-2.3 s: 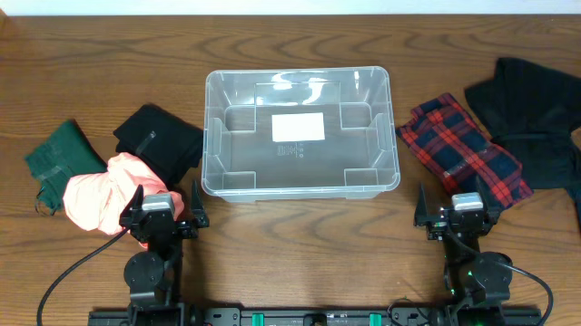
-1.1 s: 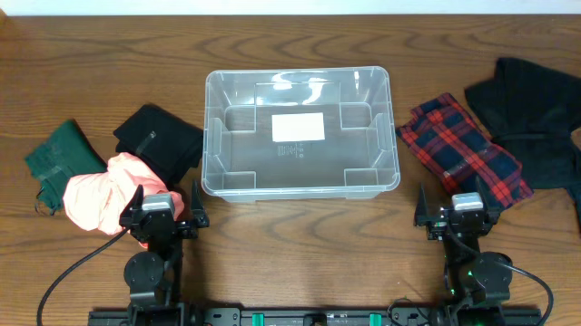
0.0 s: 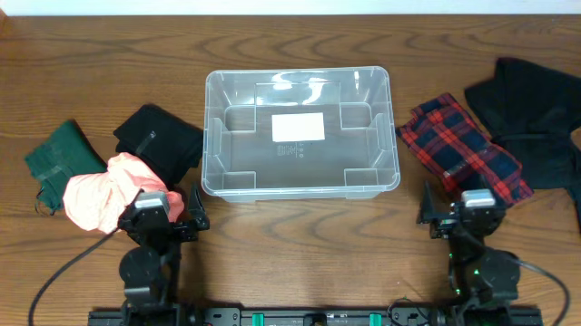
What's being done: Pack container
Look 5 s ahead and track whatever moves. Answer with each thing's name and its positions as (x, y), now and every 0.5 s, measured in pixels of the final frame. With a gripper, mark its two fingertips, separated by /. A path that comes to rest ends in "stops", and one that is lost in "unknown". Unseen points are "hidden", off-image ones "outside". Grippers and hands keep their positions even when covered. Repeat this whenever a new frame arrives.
red plaid cloth: (465, 152) (460, 157) (454, 162) (451, 147) (451, 104) (451, 60) (300, 90) (300, 118) (300, 133) stops
robot's left gripper: (144, 188)/(192, 183) (137, 179)/(187, 170) (142, 182)/(191, 172) (142, 181)/(191, 171) (142, 181)/(191, 171) (142, 181)/(191, 171) (139, 186)/(188, 175) (105, 203)/(154, 182) stops
robot's right gripper: (427, 179)/(481, 176) (437, 157)/(493, 155) (433, 172)/(481, 163) (436, 181)/(478, 168) (455, 172)/(468, 168) (445, 91)/(459, 88) (317, 122)/(325, 114) (298, 155)/(324, 122) (430, 74)/(487, 63) (478, 133)/(525, 131) (518, 137)/(532, 138)

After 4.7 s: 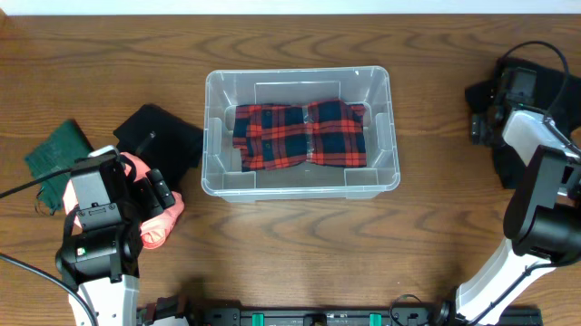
large black garment: (530, 123) (536, 124) (403, 72) (296, 106) (277, 120) (283, 131) (290, 134) stops
navy blue cloth: hidden hidden (577, 193) (577, 193) (577, 193) (577, 193) (577, 193) (577, 193) (577, 193) hidden (566, 180)
robot's right gripper: (489, 133)/(535, 133) (521, 136)/(527, 136) (435, 57)/(442, 55) (303, 141)/(306, 136) (292, 143)/(322, 107) (278, 128)/(297, 103) (252, 129)/(272, 107) (260, 130)/(290, 101) (453, 109)/(505, 116) (535, 172)/(579, 195) (579, 201)/outside

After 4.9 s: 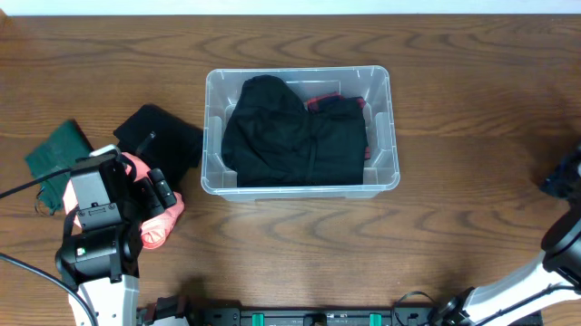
navy blue cloth: (565, 178) (573, 189) (527, 128) (378, 111) (254, 158) (247, 167) (248, 167) (263, 164) (270, 163) stops
pink cloth: (123, 198) (123, 198) (123, 198) (123, 198) (123, 198) (123, 198) (123, 198) (123, 198) (126, 198) (133, 195) (140, 190)
robot's left gripper: (109, 199)/(157, 179) (110, 199)/(158, 179) (110, 199)/(158, 179) (110, 199)/(158, 179) (110, 199)/(158, 179) (110, 199)/(158, 179) (111, 198)/(159, 179) (112, 197)/(160, 177) (82, 222)/(118, 186) (105, 229)/(127, 193) (126, 193)/(127, 190)
robot's right gripper: (568, 198)/outside outside (567, 157)/(567, 157) (406, 84)/(406, 84) (290, 139)/(290, 139) (273, 154)/(288, 136) (275, 156)/(278, 152) (281, 156)/(297, 143) (392, 108)/(434, 100) (411, 111)/(454, 107) (411, 114)/(453, 110)

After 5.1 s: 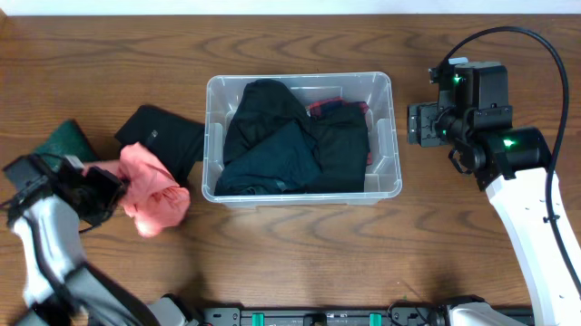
pink cloth: (142, 189) (197, 139) (323, 120) (354, 140) stops
small black folded cloth: (161, 143) (161, 143) (161, 143) (161, 143) (161, 143) (162, 143) (165, 141) (194, 126) (257, 110) (295, 144) (296, 143)
robot's left gripper: (123, 183)/(124, 180) (195, 134)/(198, 134) (334, 120)/(336, 122) (335, 138)/(361, 149) (193, 102)/(244, 106) (119, 148)/(155, 125) (151, 153)/(166, 138) (152, 121)/(153, 119) (263, 123)/(265, 124) (274, 141)/(298, 154) (126, 86)/(182, 91)
robot's right gripper: (411, 114)/(453, 110) (458, 113)/(503, 124) (460, 116)/(505, 128) stops

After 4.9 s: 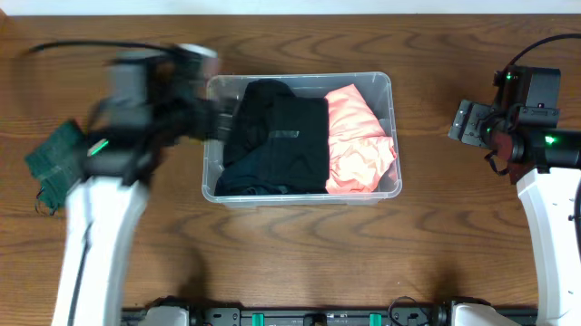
green folded cloth: (67, 167) (67, 167) (72, 165) (91, 159) (144, 151) (196, 144) (238, 138) stops
robot's left gripper: (179, 87)/(228, 101) (11, 141)/(55, 113) (16, 184)/(49, 156) (70, 160)/(72, 158) (89, 88)/(91, 88) (216, 121)/(218, 121) (217, 133)/(245, 134) (182, 107)/(225, 117) (212, 134)/(250, 142) (226, 144)/(261, 148) (166, 115)/(215, 122)
robot's right gripper: (459, 117)/(505, 129) (459, 117)/(506, 129) (459, 119)/(505, 131) (458, 119)/(504, 131) (458, 119)/(504, 131) (458, 120)/(504, 132) (456, 120)/(497, 129) (377, 94)/(377, 94) (350, 107)/(350, 107) (346, 127)/(347, 126) (353, 95)/(358, 92)

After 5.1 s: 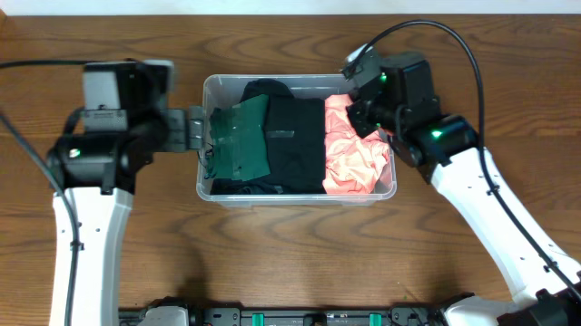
robot's left gripper: (145, 116)/(197, 118) (104, 134)/(154, 119) (105, 135)/(154, 120) (115, 143)/(163, 130) (116, 192)/(171, 183) (114, 203)/(170, 194) (114, 203)/(170, 194) (114, 203)/(170, 194) (114, 204)/(170, 194) (114, 204)/(170, 194) (132, 216)/(185, 210)
robot's right gripper: (347, 95)/(350, 93) (316, 117)/(317, 117) (348, 90)/(382, 76) (429, 95)/(481, 103) (435, 169)/(485, 179) (429, 204)/(478, 213) (435, 209)/(485, 218) (425, 183)/(477, 181) (419, 183)/(469, 180) stops

